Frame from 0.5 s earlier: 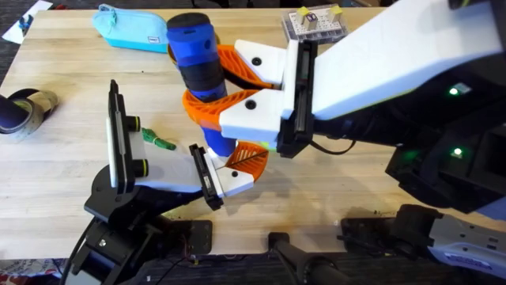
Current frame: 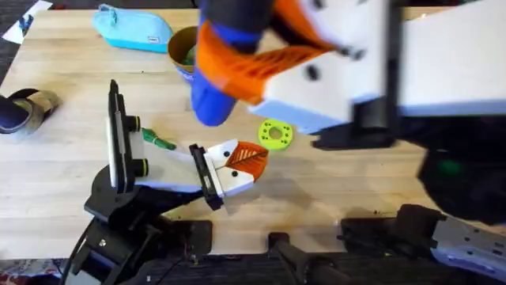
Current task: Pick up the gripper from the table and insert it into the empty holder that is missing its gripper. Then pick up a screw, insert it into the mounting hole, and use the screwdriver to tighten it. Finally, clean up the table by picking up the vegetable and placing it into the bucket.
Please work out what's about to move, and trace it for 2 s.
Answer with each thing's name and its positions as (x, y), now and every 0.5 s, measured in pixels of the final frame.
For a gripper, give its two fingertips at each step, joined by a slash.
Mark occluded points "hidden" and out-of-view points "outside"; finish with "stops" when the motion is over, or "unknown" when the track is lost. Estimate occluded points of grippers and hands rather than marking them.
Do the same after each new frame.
blue and black electric screwdriver: (227, 41) (268, 36) (315, 36) hidden hidden
right gripper: (202, 27)/(231, 0) (245, 30)/(268, 3) (298, 37)/(314, 12) (293, 97)/(300, 76) (290, 113)/(305, 65)

